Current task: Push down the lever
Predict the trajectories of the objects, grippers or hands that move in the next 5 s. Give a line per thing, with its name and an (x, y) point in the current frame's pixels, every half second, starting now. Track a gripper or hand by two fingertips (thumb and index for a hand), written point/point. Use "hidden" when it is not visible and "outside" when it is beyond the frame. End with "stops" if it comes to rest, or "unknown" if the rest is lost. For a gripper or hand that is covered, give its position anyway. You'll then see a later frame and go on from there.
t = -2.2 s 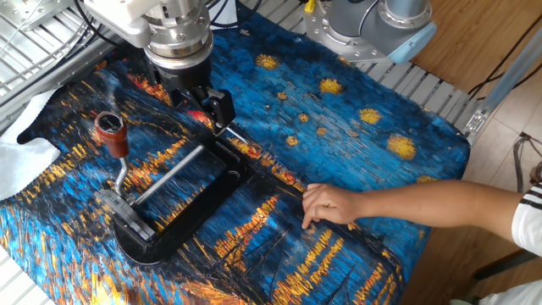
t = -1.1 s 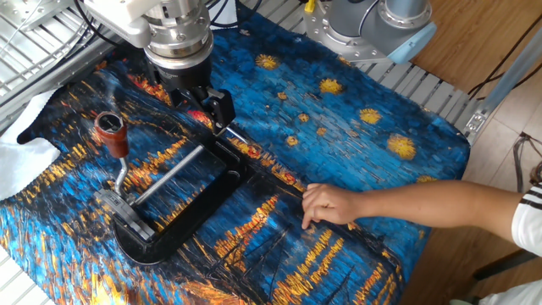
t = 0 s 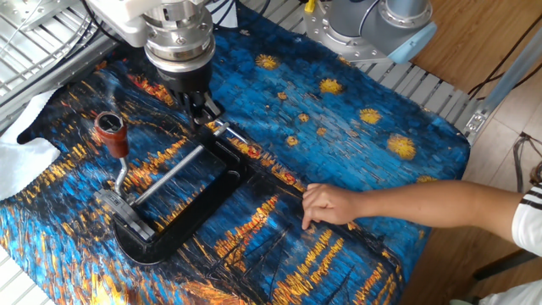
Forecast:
gripper: (198, 123)/(197, 123) (199, 124)/(198, 124) (200, 126)/(200, 125) (204, 125)/(204, 125) (208, 131)/(208, 131) (202, 139)/(202, 139) (195, 153)/(195, 153) (180, 159)/(179, 159) (148, 136)/(148, 136) (118, 112)/(117, 112) (113, 111)/(113, 110)

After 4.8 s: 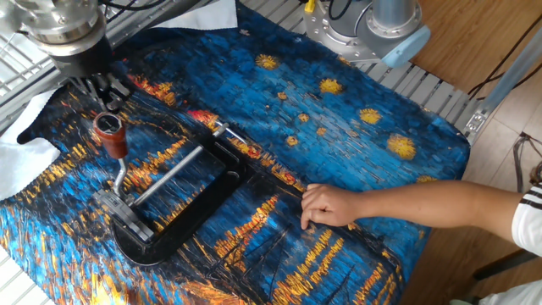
metal lever with red-brown handle: (119, 163) (119, 163) (119, 163) (119, 163) (120, 165) (124, 169) (130, 178) (142, 191) (147, 195) stops
human hand: (315, 219)/(304, 229) (315, 219)/(304, 229) (315, 219)/(304, 229) (315, 219)/(304, 229) (315, 219)/(304, 229) (315, 219)/(304, 229) (315, 219)/(304, 229) (304, 224)/(292, 222) (240, 186)/(223, 166) stops
gripper: (114, 110)/(114, 110) (111, 112)/(111, 112) (101, 111)/(101, 111) (86, 123)/(85, 122) (91, 131)/(90, 131) (105, 133)/(104, 133) (123, 145)/(122, 145) (136, 163)/(136, 162) (146, 186)/(145, 185) (135, 189)/(134, 189) (132, 174)/(132, 174)

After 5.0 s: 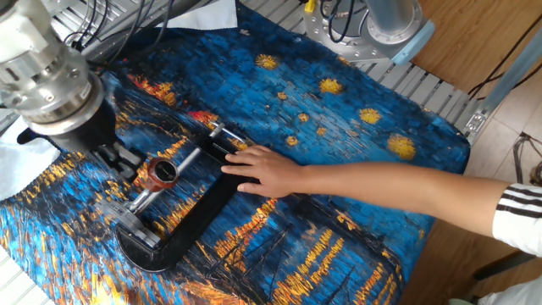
metal lever with red-brown handle: (147, 195) (149, 197) (154, 201) (162, 208) (162, 208) (162, 208) (164, 210) (167, 214) (170, 218) (173, 223) (174, 225)
gripper: (131, 175)/(131, 175) (145, 173)/(145, 173) (157, 180)/(157, 180) (165, 201)/(165, 200) (168, 208)/(168, 208) (159, 198)/(158, 198) (171, 201)/(171, 201) (177, 202)/(177, 201) (180, 210)/(179, 210) (185, 222)/(184, 222) (188, 225)/(187, 225)

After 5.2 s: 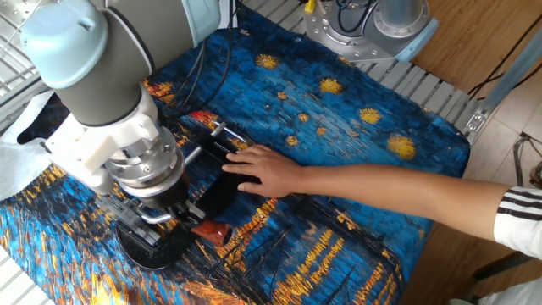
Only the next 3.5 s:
gripper: (190, 223)/(190, 223) (195, 224)/(194, 223) (198, 227)/(198, 226) (199, 231)/(198, 230) (190, 224)/(189, 224) (157, 190)/(157, 190) (123, 139)/(122, 139) (110, 121)/(110, 121)

